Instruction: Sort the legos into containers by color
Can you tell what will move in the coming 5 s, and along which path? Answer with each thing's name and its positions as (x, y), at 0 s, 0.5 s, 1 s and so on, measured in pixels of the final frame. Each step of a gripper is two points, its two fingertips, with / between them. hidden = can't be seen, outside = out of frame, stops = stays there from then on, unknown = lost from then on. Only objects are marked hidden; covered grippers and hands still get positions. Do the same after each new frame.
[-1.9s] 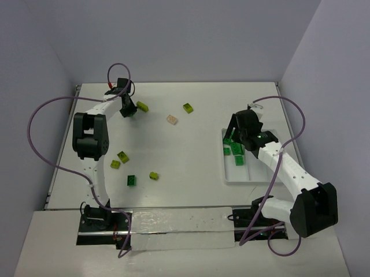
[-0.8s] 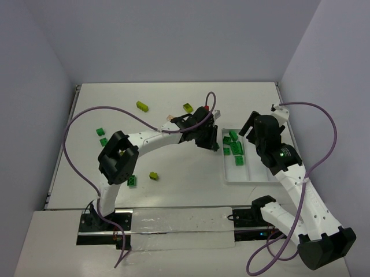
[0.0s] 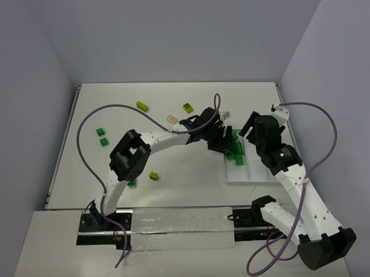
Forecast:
rectangular dark green lego brick: (132, 181) (132, 181) (132, 181) (132, 181) (132, 181) (133, 180) (134, 180) hidden hidden (234, 148) (234, 148)
robot's left gripper: (224, 152)/(235, 152) (198, 152)/(212, 153) (115, 132)/(130, 124) (92, 125)/(107, 114) (91, 127)/(107, 116) (92, 127)/(108, 117) (92, 128)/(108, 118) (93, 129)/(108, 119) (96, 129)/(111, 119) (98, 129)/(113, 119) (100, 132)/(114, 123)
robot's right gripper: (246, 127)/(262, 135) (244, 127)/(260, 135) (178, 151)/(194, 147) (128, 178)/(143, 170) (123, 181)/(139, 173) (129, 180)/(138, 175) (133, 179)/(140, 175) (170, 132)/(177, 132) (232, 140)/(238, 143) (233, 141)/(244, 145) (230, 137)/(243, 142)

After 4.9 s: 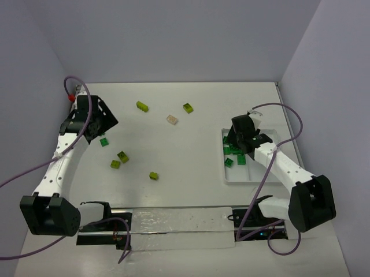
small green lego brick: (104, 142) (104, 142) (104, 142) (110, 141) (161, 148) (182, 155) (186, 158) (186, 158) (184, 158) hidden hidden
robot's left gripper: (100, 131)/(114, 122) (94, 140)/(105, 130) (98, 146)/(110, 136) (109, 142)/(114, 139) (164, 142)/(170, 141) (179, 158)/(189, 158) (161, 143)/(179, 140) (112, 131)/(129, 122) (112, 135)/(130, 126) stops
robot's right gripper: (231, 138)/(243, 143) (225, 131)/(238, 136) (223, 132)/(237, 136) (224, 131)/(237, 136) (228, 130)/(242, 136) (231, 132)/(244, 138) (212, 143)/(227, 145) (181, 156)/(197, 155) (180, 158)/(187, 158) (181, 156)/(188, 157) (216, 137)/(223, 139)

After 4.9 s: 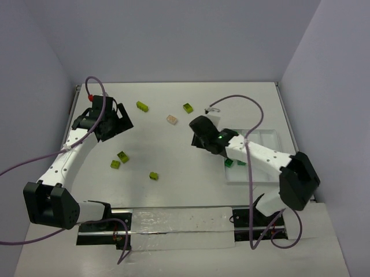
small green lego brick: hidden hidden hidden (101, 132) (101, 132) (130, 141) (163, 151) (179, 155) (180, 156) hidden hidden
robot's left gripper: (113, 135)/(131, 126) (114, 134)/(132, 125) (108, 139)/(125, 129) (96, 136)/(111, 125) (94, 137)/(107, 129) (101, 132)/(106, 129) (157, 139)/(164, 139) (172, 154)/(187, 155) (146, 129)/(165, 126) (112, 131)/(129, 122) (113, 133)/(130, 124)
robot's right gripper: (196, 140)/(203, 141) (233, 150)/(240, 153) (230, 152)/(243, 158) (224, 144)/(238, 149) (220, 144)/(234, 149) (220, 143)/(234, 148) (224, 140)/(237, 146) (224, 141)/(238, 146) (199, 148)/(213, 148) (175, 156)/(187, 150) (174, 159)/(183, 154)

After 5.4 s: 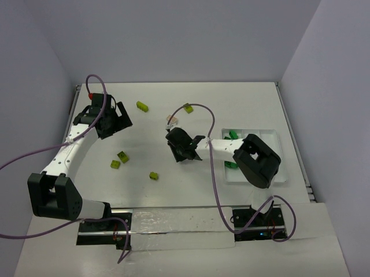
robot's right gripper: (177, 156)/(181, 155) (203, 138)/(207, 138) (233, 152)/(238, 154) (234, 163)/(239, 165) (230, 160)/(243, 167) (191, 125)/(207, 125) (170, 119)/(185, 116) (164, 113)/(178, 111) (162, 119)/(176, 118) (165, 123)/(171, 122) (186, 116)/(193, 116)

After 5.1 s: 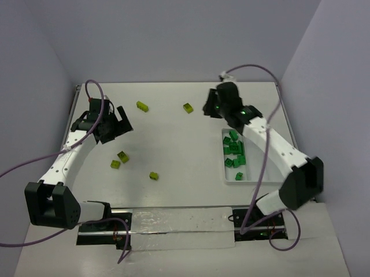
lime lego brick: (188, 108) (188, 108) (188, 108) (188, 108) (188, 108) (188, 108) (188, 108) (188, 108) (188, 108) hidden (227, 119)
robot's right gripper: (204, 109)/(211, 110) (250, 135)/(256, 139) (251, 137)/(260, 143) (226, 117)/(239, 120) (197, 109)/(212, 106) (185, 107)/(199, 104) (184, 108)/(197, 104) (185, 111)/(193, 107) (186, 111)/(191, 109) (194, 105)/(200, 104) (241, 125)/(247, 126)

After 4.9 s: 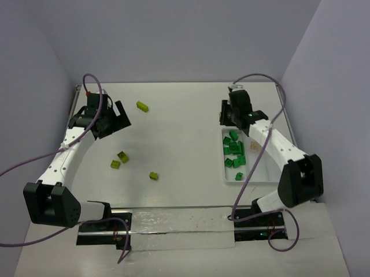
lime lego brick: (223, 116) (239, 127) (256, 137) (267, 144) hidden hidden hidden hidden hidden hidden hidden
long lime lego brick: (142, 106) (142, 106) (142, 106) (142, 106) (142, 106) (142, 106) (150, 110) (176, 129) (188, 144) stops
robot's left gripper: (112, 132)/(129, 124) (113, 131)/(131, 123) (113, 131)/(131, 123) (118, 129)/(135, 119) (133, 111)/(146, 102) (136, 108)/(147, 101) (144, 109)/(147, 108) (180, 130)/(184, 130) (186, 144)/(191, 144) (181, 146)/(198, 146) (154, 125)/(172, 120)
robot's right gripper: (222, 120)/(228, 120) (263, 133)/(268, 136) (263, 137)/(272, 143) (246, 115)/(261, 122) (232, 112)/(248, 117) (230, 112)/(247, 116) (230, 112)/(247, 116) (233, 118)/(250, 123) (236, 127)/(253, 131) (237, 130)/(254, 134) (217, 138)/(234, 138)

